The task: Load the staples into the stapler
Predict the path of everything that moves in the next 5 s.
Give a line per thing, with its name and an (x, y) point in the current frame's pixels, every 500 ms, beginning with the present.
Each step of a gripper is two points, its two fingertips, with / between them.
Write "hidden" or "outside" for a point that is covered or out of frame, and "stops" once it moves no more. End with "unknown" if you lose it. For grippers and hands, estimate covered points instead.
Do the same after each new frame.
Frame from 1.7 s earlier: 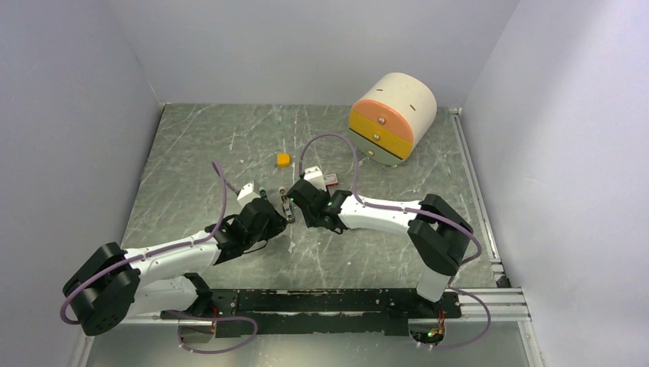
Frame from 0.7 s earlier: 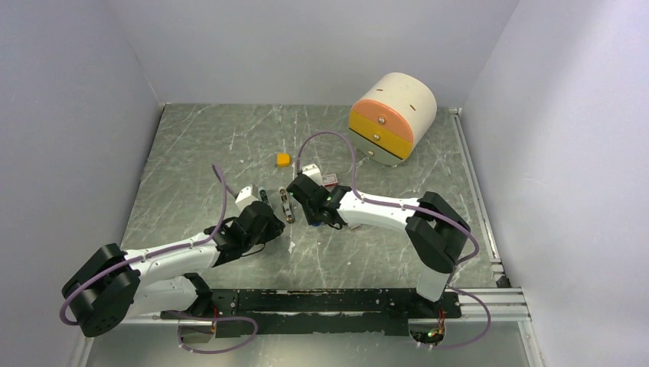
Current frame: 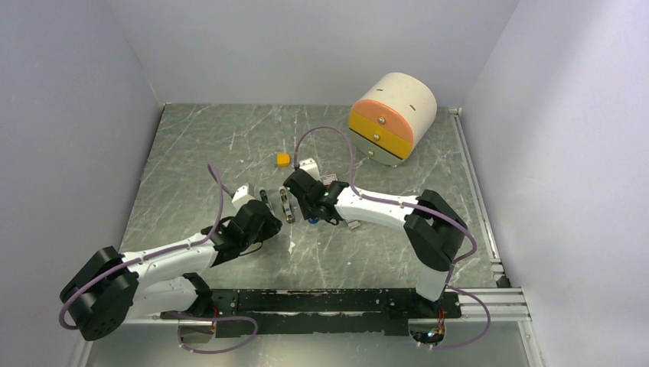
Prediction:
beige mini stapler: (286, 205) (286, 205) (286, 205) (289, 208) (292, 211) (294, 218) (294, 220) (294, 221) (295, 223) (295, 224) hidden
robot's left gripper: (274, 224)/(280, 221) (265, 221)/(271, 217) (266, 225)/(271, 222) (271, 227)/(276, 224) (279, 228)/(285, 225) (288, 228)/(292, 226) stops
robot's right gripper: (309, 210)/(317, 207) (289, 190)/(304, 184) (276, 190)/(288, 185) (278, 192)/(283, 190) (284, 197)/(289, 195) (286, 203)/(292, 202) (287, 205)/(292, 203) (289, 208)/(294, 206) (291, 214)/(296, 212) (292, 219)/(298, 217) (295, 228)/(300, 226)

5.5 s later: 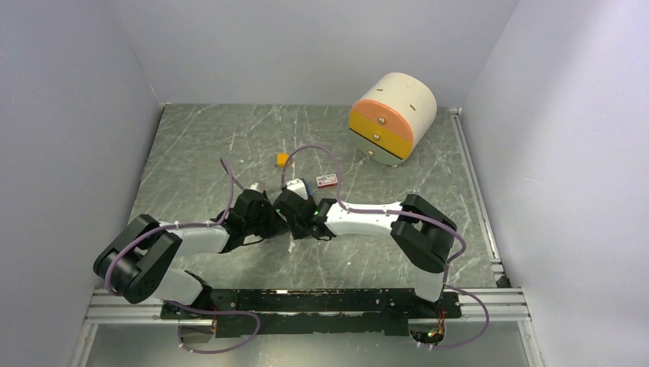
robot's left gripper: (289, 226)/(289, 226) (285, 228)/(285, 228) (270, 211)/(272, 210) (237, 203)/(246, 199) (229, 206)/(240, 201) (236, 214)/(250, 207) (245, 219)/(256, 213) (265, 225)/(270, 223) (271, 220)/(274, 218) (274, 215)/(274, 215) (274, 213)/(274, 213)
robot's right gripper: (296, 231)/(301, 229) (296, 231)/(301, 229) (291, 222)/(305, 217) (265, 191)/(282, 185) (254, 189)/(267, 184) (256, 191)/(265, 187) (260, 192)/(266, 189) (268, 191)/(273, 188) (268, 192)/(273, 190) stops

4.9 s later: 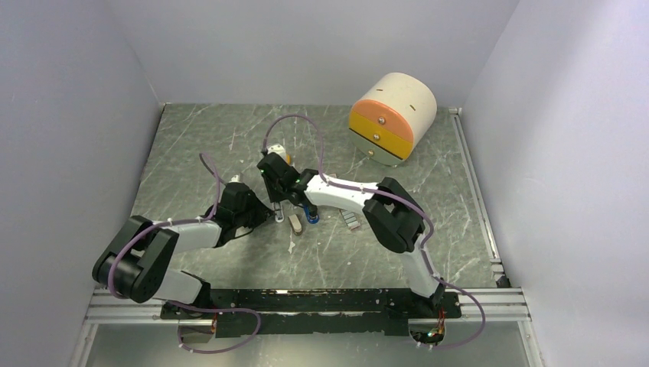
robot's left gripper: (274, 214)/(274, 214) (274, 213)/(274, 213) (274, 212)/(274, 212) (274, 213)/(274, 213) (271, 218)/(271, 218) (263, 220)/(264, 220) (257, 223)/(257, 223) stops
robot's right gripper: (271, 195)/(277, 193) (272, 197)/(278, 195) (275, 201)/(280, 199) (274, 204)/(280, 202) (273, 211)/(279, 209) (272, 216)/(280, 212) (269, 217)/(280, 212) (273, 213)/(278, 211) (275, 216)/(280, 214) (276, 216)/(281, 214) (272, 212)/(283, 208)

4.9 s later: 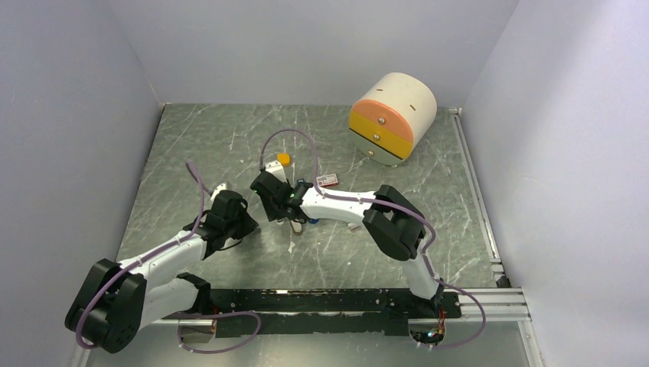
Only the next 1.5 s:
robot's left gripper: (255, 224)/(256, 224) (250, 203)/(261, 198) (204, 153)/(235, 149) unknown
robot's right gripper: (272, 212)/(283, 208) (292, 192)/(313, 186) (357, 164)/(393, 163) unknown

